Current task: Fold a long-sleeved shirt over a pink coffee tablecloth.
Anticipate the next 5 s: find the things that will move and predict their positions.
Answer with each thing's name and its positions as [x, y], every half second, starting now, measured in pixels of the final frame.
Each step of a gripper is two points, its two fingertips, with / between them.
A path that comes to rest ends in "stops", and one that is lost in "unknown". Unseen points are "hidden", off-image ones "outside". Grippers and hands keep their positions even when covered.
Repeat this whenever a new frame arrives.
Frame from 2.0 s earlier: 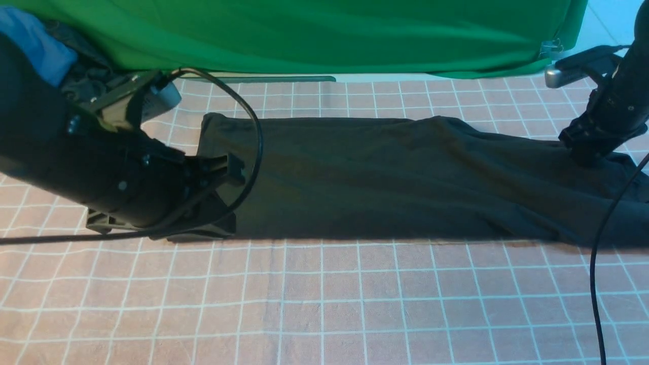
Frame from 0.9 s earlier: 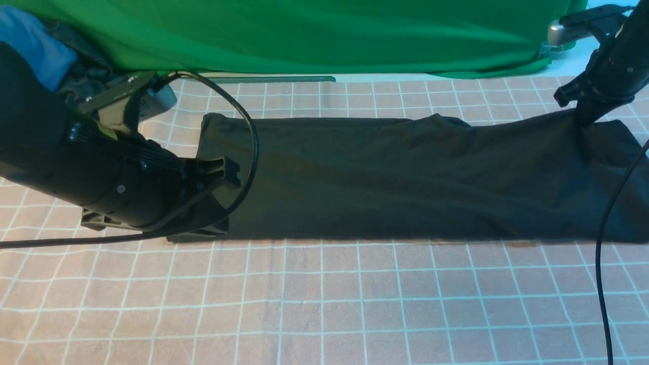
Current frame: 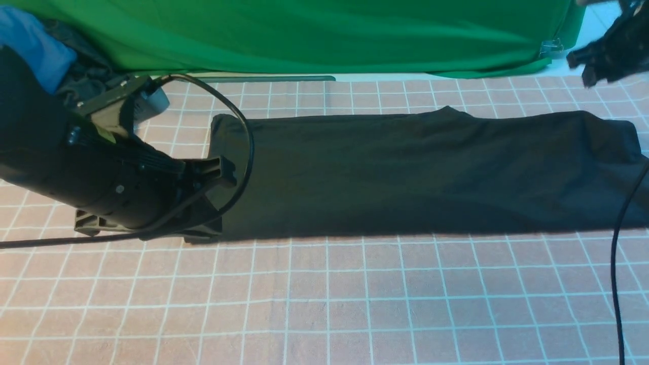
robot's left gripper: [212, 224]/[213, 223] [212, 205]/[214, 204] [211, 221]/[212, 220] [204, 210]/[205, 210] [201, 207]/[202, 207] [201, 205]/[202, 204] [195, 206]/[196, 205] [195, 208]/[196, 208] [192, 220]/[193, 220] [190, 223]/[191, 223] [189, 227]/[190, 226]
robot's right gripper: [585, 78]/[608, 75] [459, 96]/[461, 95] [443, 109]/[445, 108] [619, 43]/[622, 43] outside outside outside [612, 132]/[615, 133] [644, 131]/outside [637, 176]/outside [648, 180]/outside

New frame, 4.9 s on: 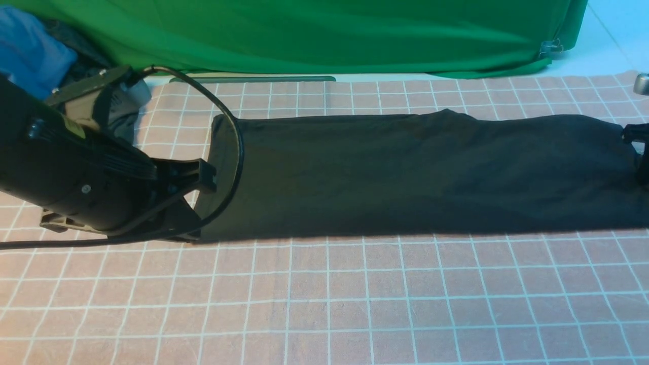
dark long-sleeved shirt: [426, 175] [424, 171] [381, 164] [335, 167] [316, 174] stops
robot's left gripper: [189, 227]/[190, 226] [189, 224]/[191, 224] [190, 211]/[191, 211] [147, 167]/[148, 167] [130, 165]/[132, 165] [126, 176]/[127, 175] [122, 190]/[123, 189] [194, 230]/[195, 229] [189, 203]/[192, 202] [195, 228]/[234, 216] [201, 221]/[203, 221]
robot's right gripper: [645, 181]/outside outside [513, 46]/[519, 49] [322, 46]/[329, 49] [228, 101]/[235, 103] [204, 119]/[228, 129] [290, 81]/[308, 82] [470, 83]/[473, 82] [486, 173]/[488, 172] [422, 172]/[425, 170] [412, 172]/[414, 171]

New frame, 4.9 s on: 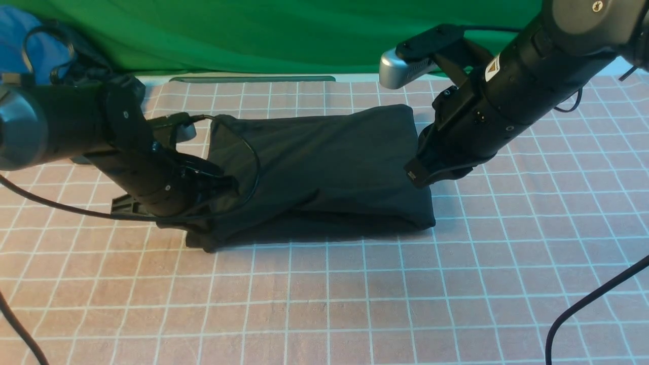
robot's left gripper: [204, 226]/[209, 225] [193, 219]/[194, 219] [195, 235]/[223, 231] [218, 237]/[226, 237] [200, 211]/[202, 211] [186, 185]/[188, 186] [177, 196]/[179, 197] [145, 199]/[165, 200] [195, 185]/[200, 184] [316, 181]/[320, 179] [313, 187]/[317, 186]
robot's right gripper: [412, 172]/[414, 171] [411, 169]/[413, 168] [405, 162]/[407, 161] [403, 158]/[405, 156] [403, 157]/[405, 156] [405, 163]/[407, 162] [405, 163]/[407, 162] [405, 163]/[407, 162] [454, 151]/[457, 150] [431, 178]/[433, 177] [412, 163]/[415, 163]

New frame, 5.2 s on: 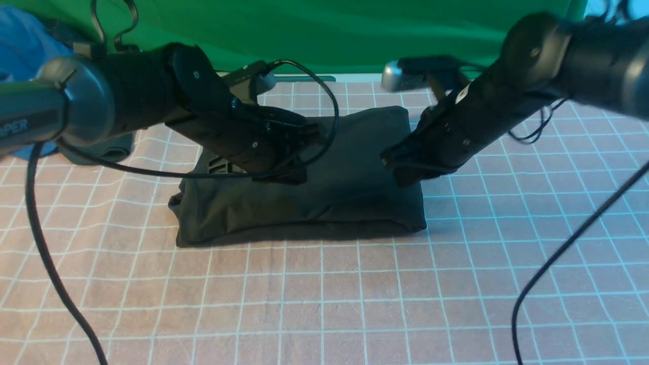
dark long-sleeved shirt: [303, 177] [303, 177] [303, 177] [303, 178] [302, 179] [301, 180] [300, 180] [302, 216] [304, 252] [303, 263] [303, 263]
robot's left gripper: [302, 177]/[306, 176] [242, 209]/[247, 208] [172, 196]/[178, 195] [161, 227]/[194, 223] [190, 236]/[203, 236] [179, 221]/[184, 222] [179, 222]/[184, 222] [166, 224]/[171, 224] [156, 314]/[161, 312] [104, 301]/[146, 297] [108, 165]/[110, 165]
robot's right gripper: [395, 176]/[398, 175] [411, 226]/[413, 225] [460, 183]/[463, 182] [463, 182]/[467, 180] [454, 175]/[459, 173] [437, 201]/[461, 193] [392, 233]/[424, 222] [423, 237]/[431, 234] [460, 300]/[472, 295] [509, 247]/[513, 245] outside

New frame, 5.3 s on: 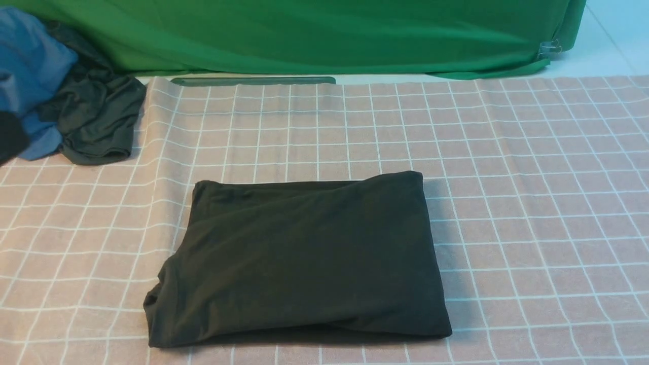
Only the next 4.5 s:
robot's left gripper: [1, 129]/[2, 128] outside outside [25, 271]/[26, 271] [32, 311]/[33, 311] stops

